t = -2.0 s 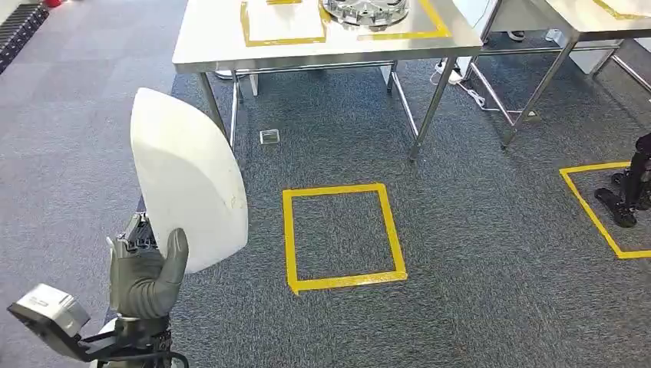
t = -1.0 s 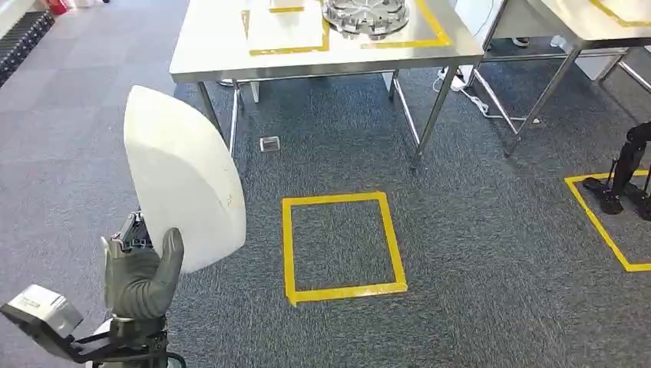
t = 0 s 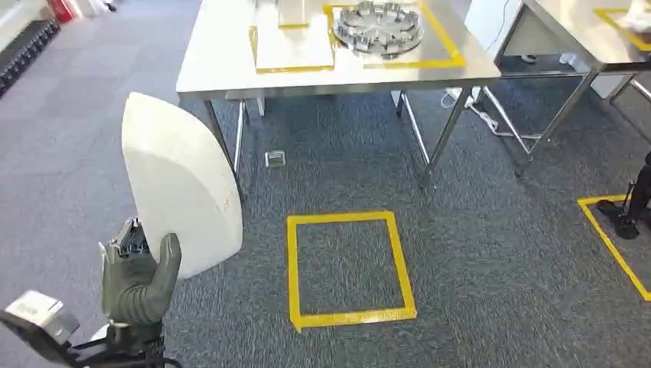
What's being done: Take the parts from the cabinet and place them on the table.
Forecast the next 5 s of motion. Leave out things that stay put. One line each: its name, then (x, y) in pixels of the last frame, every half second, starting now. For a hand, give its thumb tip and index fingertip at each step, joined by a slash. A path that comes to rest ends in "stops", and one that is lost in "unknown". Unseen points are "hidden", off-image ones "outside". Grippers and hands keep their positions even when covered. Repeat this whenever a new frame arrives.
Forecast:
white side mirror cover: (181, 186) (182, 185) (183, 183) (181, 181) (177, 182) (173, 183) (164, 179) (141, 169) (119, 159) (110, 153) (121, 149)
left robot hand: (171, 237)/(153, 202) (171, 235)/(154, 201) (172, 233)/(155, 199) (171, 231)/(153, 197) (169, 231)/(151, 197) (167, 230)/(148, 197) (156, 225)/(138, 193) (136, 213)/(116, 184) (115, 202)/(95, 175) (106, 192)/(87, 166) (116, 182)/(100, 157)

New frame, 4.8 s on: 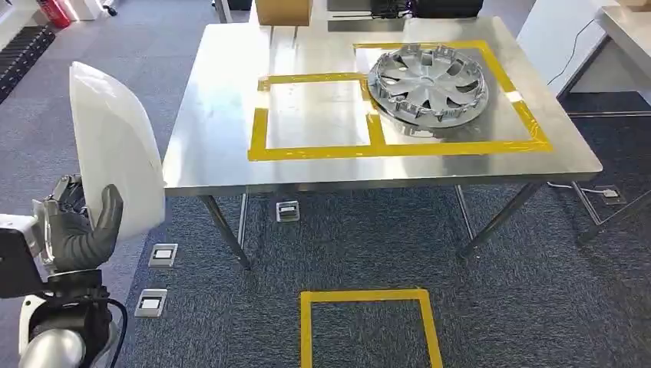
white side mirror cover: (117, 152) (128, 143) (145, 127) (175, 113) (220, 106) (260, 109) (284, 116) (289, 129) (290, 133) stops
left robot hand: (112, 188)/(95, 163) (122, 173)/(108, 148) (139, 153)/(128, 130) (167, 136)/(158, 113) (210, 129)/(203, 104) (248, 130)/(243, 104) (270, 137)/(266, 111) (275, 149)/(272, 124) (276, 153)/(273, 128) stops

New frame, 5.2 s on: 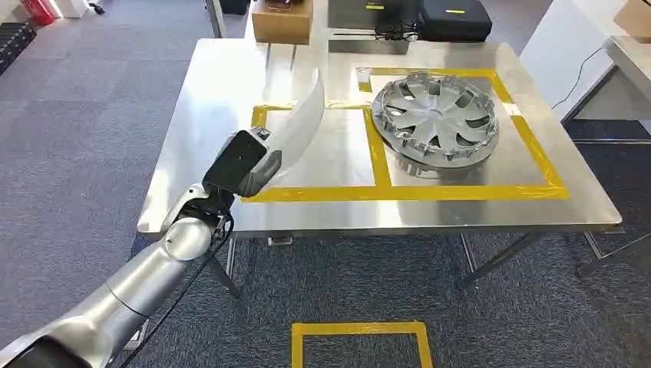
white side mirror cover: (292, 133) (290, 135) (288, 136) (284, 134) (273, 140) (272, 149) (278, 160) (301, 173) (328, 201) (332, 226) (330, 225)
left robot hand: (279, 152)/(276, 128) (277, 155)/(274, 130) (276, 155)/(272, 131) (272, 154)/(268, 130) (264, 160)/(257, 138) (267, 166)/(260, 145) (279, 172)/(272, 152) (296, 185)/(292, 166) (310, 206)/(322, 177) (309, 218)/(335, 172) (313, 197)/(325, 138)

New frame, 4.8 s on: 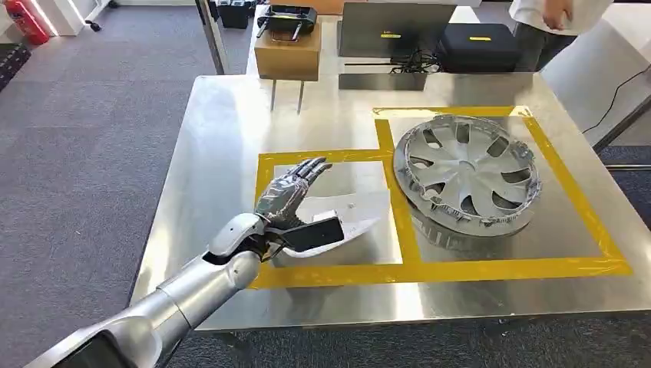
white side mirror cover: (328, 223) (333, 230) (332, 229) (326, 228) (321, 228) (315, 228) (318, 212) (318, 197) (317, 180) (309, 160) (322, 141)
left robot hand: (308, 217)/(332, 165) (319, 167)/(316, 99) (258, 177)/(271, 63) (251, 196)/(270, 73) (243, 215)/(269, 82) (236, 234)/(267, 91) (243, 233)/(278, 91) (243, 232)/(278, 91) (249, 235)/(287, 95) (246, 236)/(284, 98) (255, 238)/(294, 101)

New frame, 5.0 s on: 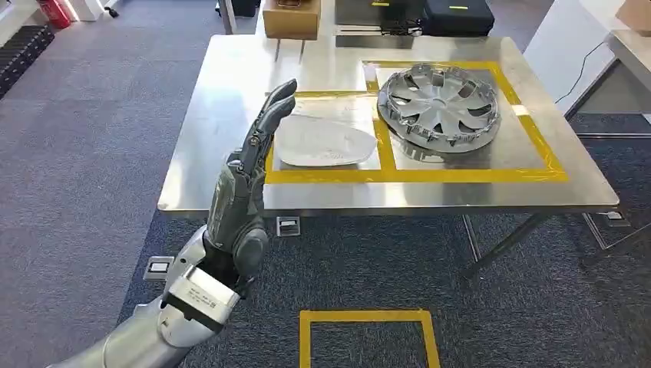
white side mirror cover: (322, 141) (307, 125) (321, 105) (304, 91) (315, 77) (307, 69) (302, 62) (302, 59) (301, 58) (299, 57) (296, 56)
left robot hand: (255, 238)/(294, 101) (251, 239)/(291, 104) (263, 242)/(305, 106) (260, 241)/(302, 107) (271, 241)/(310, 110) (267, 218)/(299, 121) (268, 263)/(282, 227) outside outside outside outside

